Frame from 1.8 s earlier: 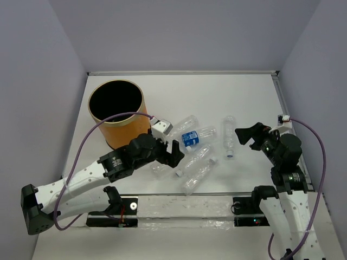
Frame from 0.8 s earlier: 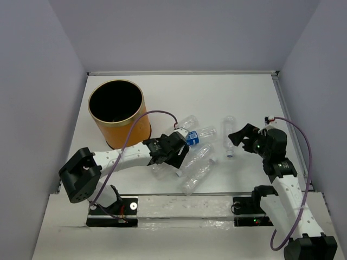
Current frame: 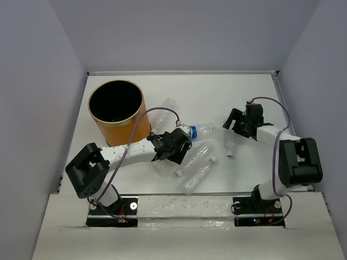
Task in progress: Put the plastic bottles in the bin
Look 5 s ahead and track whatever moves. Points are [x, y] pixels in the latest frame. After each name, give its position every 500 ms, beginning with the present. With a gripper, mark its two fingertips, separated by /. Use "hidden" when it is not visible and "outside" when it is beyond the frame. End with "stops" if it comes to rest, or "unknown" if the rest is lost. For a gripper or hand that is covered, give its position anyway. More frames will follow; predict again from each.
clear plastic bottle: [170, 161] [168, 153] [141, 118] [110, 81] [114, 97] [118, 110] [120, 115] [120, 116] hidden hidden hidden
clear plastic bottle: [229, 136] [234, 131] [214, 124] [190, 119] [154, 109] [121, 103] [121, 108] [128, 107] stops
clear plastic bottle: [163, 115] [162, 115] [161, 116] [159, 117] [159, 117] [159, 117] [160, 117] [161, 117] [162, 116] [162, 116] [165, 107]
robot's left gripper: [167, 152]/[179, 158] [166, 147]/[179, 153] [141, 81]/[159, 82] [100, 84]/[117, 77] [86, 98]/[105, 89] [86, 108]/[105, 101] [123, 96]/[140, 93] [165, 105]/[183, 103] [155, 106]/[171, 103] [152, 109]/[166, 105] [157, 107]/[167, 104]
robot's right gripper: [224, 126]/[237, 131] [230, 120]/[239, 123] [226, 116]/[235, 118] [182, 109]/[191, 107] [132, 77]/[143, 73] [103, 79]/[120, 70] [180, 82]/[181, 82] [210, 134]/[215, 133] [211, 143]/[220, 142] [208, 148]/[219, 146] [204, 140]/[219, 141]

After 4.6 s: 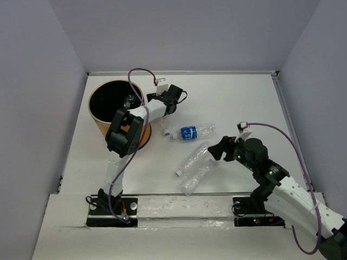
clear plastic bottle: [162, 116] [166, 105] [164, 92] [123, 82] [109, 93] [112, 104] [112, 108] stops
clear plastic bottle: [198, 177] [198, 177] [198, 177] [198, 177] [198, 177] [201, 177] [204, 178] [186, 133] [153, 94] [118, 98] [117, 109]
robot's left gripper: [151, 108]/[165, 105] [158, 106]/[168, 104] [157, 73]/[169, 70] [99, 61]/[113, 53] [90, 74]/[104, 66] [94, 86]/[110, 78] [99, 83]/[118, 76] [118, 95]/[136, 95] [111, 107]/[129, 114] [118, 117]/[134, 130] [143, 117]/[155, 125]
robot's right gripper: [208, 148]/[219, 147] [203, 138]/[219, 139] [205, 138]/[221, 139] [205, 166]/[218, 170] [201, 169]/[213, 174] [200, 166]/[210, 171] [205, 169]/[214, 173] [205, 138]/[214, 140] [146, 66]/[158, 61] [114, 94]/[130, 83] [202, 84]/[204, 84]

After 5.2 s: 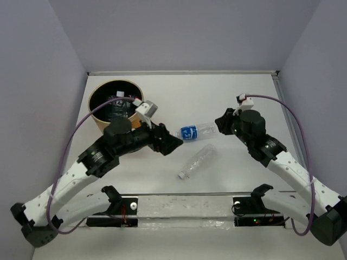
clear plastic bottle: [198, 161] [197, 161] [197, 161] [188, 154] [167, 138] [159, 138] [146, 107] [110, 91] [111, 104] [111, 108] hidden
blue-label plastic bottle: [195, 132] [195, 132] [195, 132] [195, 132] [195, 132] [194, 129] [198, 126] [201, 115] [173, 97] [144, 80] [116, 101]
robot's left gripper: [169, 131]/[182, 140] [198, 145]/[211, 156] [201, 151]/[209, 158] [194, 137]/[202, 142] [165, 121]/[175, 123] [157, 121]/[167, 123] [140, 89]/[153, 88] [92, 74]/[103, 68] [89, 79]/[102, 75] [78, 76]/[101, 67] [80, 84]/[102, 76]
robot's right gripper: [217, 119]/[220, 119] [235, 127]/[239, 127] [234, 131]/[241, 132] [221, 132]/[236, 137] [203, 130]/[216, 140] [198, 122]/[209, 133] [199, 118]/[205, 122] [200, 105]/[208, 107] [170, 85]/[179, 85] [135, 64]/[145, 61] [110, 94]/[119, 89]

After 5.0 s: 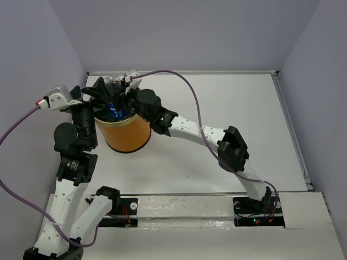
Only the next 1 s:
blue-label plastic bottle: [115, 101] [122, 107] [130, 111]
robot's left gripper: [80, 84]/[102, 76] [81, 90]/[103, 82] [76, 95]/[97, 85]
robot's right gripper: [110, 94]/[119, 89] [111, 104]/[129, 95] [132, 88]/[140, 83]

